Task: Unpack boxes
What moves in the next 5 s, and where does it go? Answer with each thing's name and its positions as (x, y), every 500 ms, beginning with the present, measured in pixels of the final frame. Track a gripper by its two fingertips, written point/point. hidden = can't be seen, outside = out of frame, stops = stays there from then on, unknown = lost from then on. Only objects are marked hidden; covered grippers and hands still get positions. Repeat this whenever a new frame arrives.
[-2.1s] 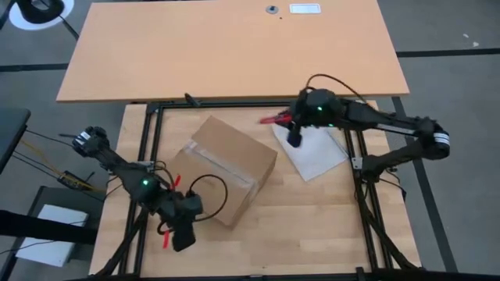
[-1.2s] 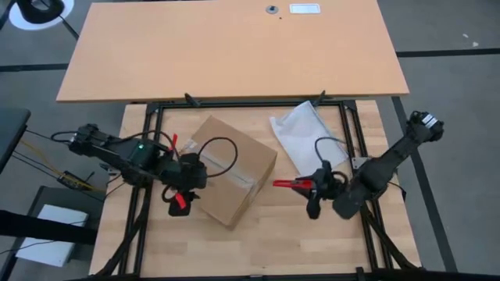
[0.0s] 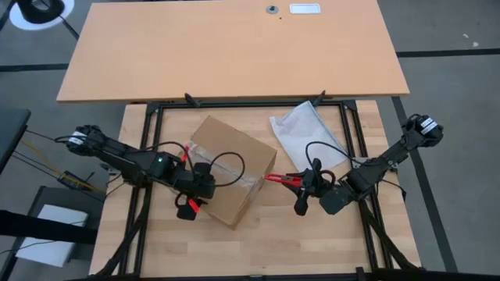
taped cardboard box: (220, 172) (223, 176) (221, 176) (220, 176) (220, 175) (224, 172) (231, 168) stops
red utility knife: (284, 180) (278, 188) (277, 189) (277, 187) (277, 184) (276, 189) (275, 201) (272, 192) (269, 169) (265, 155) (264, 144)
robot's left gripper: (211, 195)/(208, 204) (216, 190)/(214, 199) (215, 190)/(213, 200) (200, 208)/(196, 218) (217, 208)/(213, 217) (220, 206)/(217, 215) (225, 199)/(223, 209) (225, 192)/(224, 203) (233, 159)/(233, 169) (248, 148)/(247, 155) (257, 148)/(256, 153)
robot's right gripper: (283, 183)/(286, 175) (280, 194)/(281, 186) (279, 193)/(280, 185) (278, 191)/(280, 184) (278, 188)/(280, 180) (277, 192)/(279, 184) (276, 206)/(276, 198) (274, 195)/(274, 185) (272, 171)/(272, 161) (268, 158)/(269, 148) (267, 152)/(268, 140)

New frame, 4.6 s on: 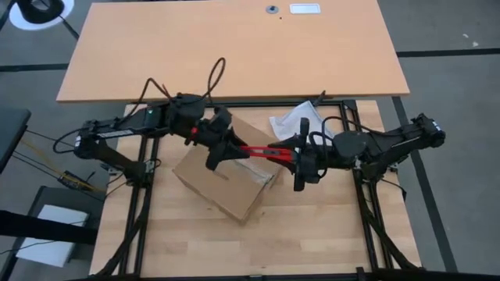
red utility knife: (264, 153) (263, 142) (263, 131) (263, 123) (263, 127) (261, 128) (254, 131) (239, 137) (228, 137) (225, 137) (224, 139)
robot's left gripper: (250, 150)/(249, 157) (259, 148)/(258, 152) (253, 128)/(253, 131) (255, 126)/(254, 129) (256, 131)/(256, 133) (257, 129)/(257, 134) (222, 123)/(223, 132) (193, 140)/(194, 149) (202, 133)/(205, 141) stops
robot's right gripper: (268, 155)/(268, 145) (267, 152)/(268, 140) (264, 137)/(266, 125) (264, 124)/(265, 114) (262, 130)/(263, 123) (262, 132)/(262, 128) (262, 129)/(263, 125) (240, 140)/(242, 137) (226, 137)/(228, 135) stops

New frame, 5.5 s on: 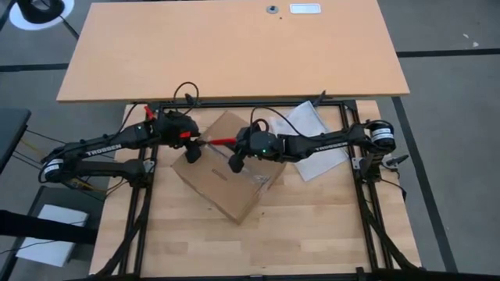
red utility knife: (225, 141) (227, 144) (235, 148) (247, 156) (253, 165) (256, 174) (257, 187) (255, 195) stops
small dark knob: hidden hidden hidden hidden hidden hidden hidden (252, 180) (223, 157) (209, 145) (209, 145)
robot's right gripper: (225, 143)/(227, 141) (228, 151)/(229, 148) (236, 155)/(238, 153) (247, 161)/(249, 158) (254, 173)/(256, 171) (261, 183)/(263, 181) (267, 201)/(269, 200) (270, 206)/(272, 204) (276, 199)/(282, 194) (274, 206)/(282, 199) (259, 201)/(266, 197)

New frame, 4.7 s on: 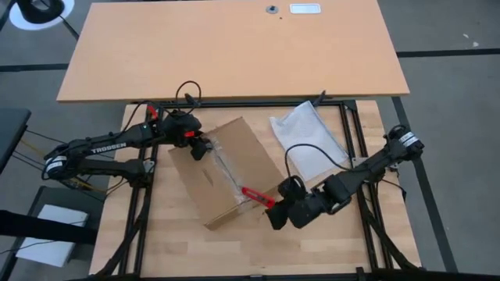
red utility knife: (259, 197) (257, 196) (253, 195) (250, 181) (244, 166) (237, 149) (237, 147) (237, 146) (243, 129) (244, 120) (245, 114)
robot's left gripper: (206, 136)/(210, 142) (206, 136)/(210, 142) (207, 135)/(211, 141) (207, 135)/(211, 141) (215, 125)/(215, 132) (227, 137)/(224, 145) (238, 145)/(237, 154) (238, 147)/(237, 150) (233, 123)/(233, 125) (237, 116)/(236, 118) (237, 120)/(236, 122)
robot's right gripper: (265, 210)/(273, 205) (256, 197)/(262, 194) (254, 198)/(256, 197) (256, 185)/(258, 183) (252, 169)/(253, 166) (242, 152)/(243, 149) (240, 151)/(241, 148) (239, 149)/(240, 147) (254, 130)/(256, 116) (233, 120)/(235, 106) (233, 122)/(235, 110)

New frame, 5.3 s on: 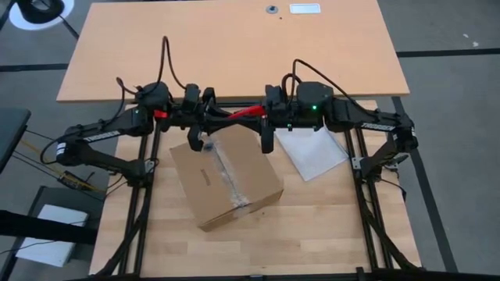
red utility knife: (245, 113) (243, 138) (239, 161) (237, 166) (240, 165) (242, 167) (242, 175) (241, 187) (237, 194) (240, 200) (244, 188)
robot's left gripper: (237, 119)/(236, 123) (219, 122)/(220, 129) (217, 142)/(217, 149) (219, 151)/(220, 158) (223, 148)/(225, 154) (223, 146)/(225, 152) (223, 145)/(226, 151) (225, 144)/(227, 150) (225, 144)/(227, 150) (232, 148)/(233, 154) (213, 133)/(214, 141)
robot's right gripper: (234, 118)/(234, 114) (242, 140)/(243, 137) (232, 165)/(234, 163) (233, 165)/(235, 163) (236, 166)/(238, 163) (239, 169)/(241, 167) (242, 187)/(244, 186) (241, 196)/(243, 195) (238, 206)/(240, 205) (241, 198)/(244, 197) (242, 179)/(244, 177)

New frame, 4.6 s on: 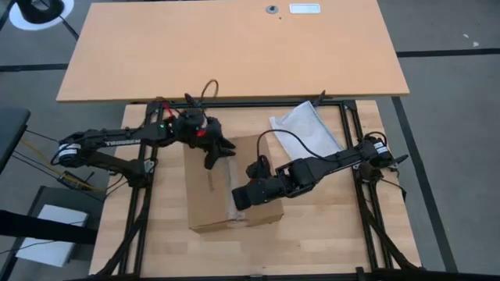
taped cardboard box: (233, 183) (229, 173) (225, 164) (222, 149) (221, 143) stops
red utility knife: (242, 197) (245, 185) (247, 172) (248, 148) (246, 139) (246, 142) (246, 144) (246, 145) stops
small dark knob: hidden hidden (230, 138) (223, 123) (223, 112) stops
robot's left gripper: (235, 147)/(235, 153) (201, 128)/(203, 136) (183, 148)/(187, 154) (188, 147)/(192, 150) (214, 138)/(216, 144) (217, 146)/(220, 152) stops
robot's right gripper: (242, 192)/(245, 191) (242, 178)/(244, 176) (243, 170)/(244, 168) (243, 146)/(245, 144) (244, 135)/(246, 133) (239, 135)/(242, 133) (243, 139)/(245, 137) (242, 143)/(244, 141) stops

